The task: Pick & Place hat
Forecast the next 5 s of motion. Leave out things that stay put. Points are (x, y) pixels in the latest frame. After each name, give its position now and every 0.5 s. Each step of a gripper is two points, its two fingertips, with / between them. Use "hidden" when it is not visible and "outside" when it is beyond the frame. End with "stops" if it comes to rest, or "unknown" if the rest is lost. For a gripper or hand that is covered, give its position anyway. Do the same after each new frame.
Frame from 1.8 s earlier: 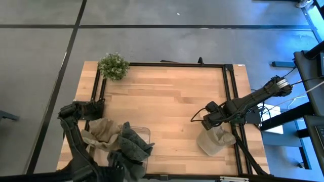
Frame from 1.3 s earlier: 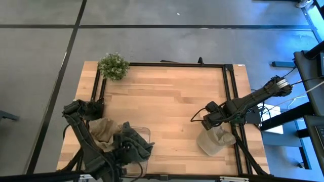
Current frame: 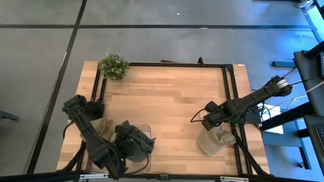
beige cap: (215, 140) (215, 140) (215, 140) (214, 136) (210, 134) (200, 134) (196, 133) (196, 133) (196, 133) (194, 131) (191, 125)
robot's left gripper: (130, 139)/(130, 145) (129, 125)/(130, 132) (127, 119)/(127, 127) (131, 116)/(132, 124) (134, 110)/(134, 117) (136, 104)/(137, 111) (135, 101)/(136, 108) (132, 99)/(133, 106) (132, 100)/(133, 107) (133, 100)/(133, 107) (137, 102)/(137, 109)
robot's right gripper: (209, 121)/(214, 117) (211, 125)/(217, 121) (215, 123)/(220, 118) (218, 125)/(223, 121) (211, 131)/(216, 128) (196, 131)/(200, 127) (205, 128)/(211, 125) (206, 133)/(212, 131) (209, 130)/(210, 130) (211, 125)/(212, 125) (202, 117)/(202, 117)

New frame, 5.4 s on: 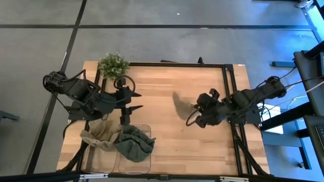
beige cap: (186, 109) (172, 106) (161, 103) (153, 104) (153, 104) (152, 104) (143, 105) (127, 116) (113, 133) (101, 149) (96, 157)
robot's left gripper: (141, 97)/(143, 106) (151, 94)/(153, 104) (153, 89)/(155, 97) (153, 87)/(156, 95) (154, 89)/(156, 97) (155, 93)/(155, 94) (147, 93)/(147, 93) (117, 113)/(117, 114) (100, 135)/(99, 135) (77, 162)/(77, 163) (83, 160)/(83, 161)
robot's right gripper: (194, 107)/(194, 107) (183, 101)/(183, 101) (166, 94)/(166, 94) (159, 93)/(159, 93) (158, 92)/(158, 92) (157, 93)/(157, 93) (161, 93)/(163, 87) (179, 87)/(182, 79) (180, 88)/(184, 81) (178, 87)/(184, 83) (172, 91)/(178, 87)

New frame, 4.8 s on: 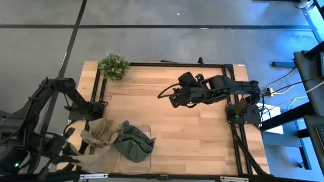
beige cap: (94, 160) (100, 153) (101, 151) (101, 155) (101, 153) (100, 144) (98, 144) stops
robot's left gripper: (82, 163)/(82, 164) (87, 156)/(87, 157) (89, 152)/(89, 153) (92, 151)/(91, 151) (93, 152)/(92, 153) (96, 147)/(96, 149) (98, 142)/(97, 146) (97, 131)/(94, 137) (102, 106)/(99, 112) (94, 125)/(89, 129) (72, 153)/(62, 156)
robot's right gripper: (173, 89)/(180, 85) (171, 93)/(177, 89) (171, 93)/(177, 88) (170, 93)/(176, 88) (170, 93)/(176, 88) (170, 93)/(176, 88) (170, 93)/(176, 88) (170, 94)/(176, 89) (170, 95)/(175, 89) (143, 109)/(146, 102) (133, 113)/(134, 105)

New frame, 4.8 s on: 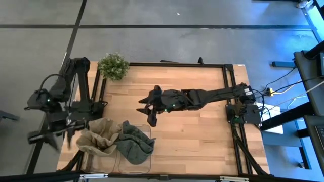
robot's left gripper: (71, 150)/(61, 153) (100, 138)/(93, 144) (110, 110)/(106, 117) (116, 101)/(114, 107) (122, 102)/(121, 107) (127, 102)/(126, 107) stops
robot's right gripper: (137, 110)/(139, 103) (136, 116)/(138, 108) (162, 114)/(164, 107) (185, 106)/(187, 100) (200, 102)/(200, 97) (208, 100)/(208, 94) (208, 101)/(208, 95) (206, 101)/(207, 95) (206, 94)/(209, 89) stops

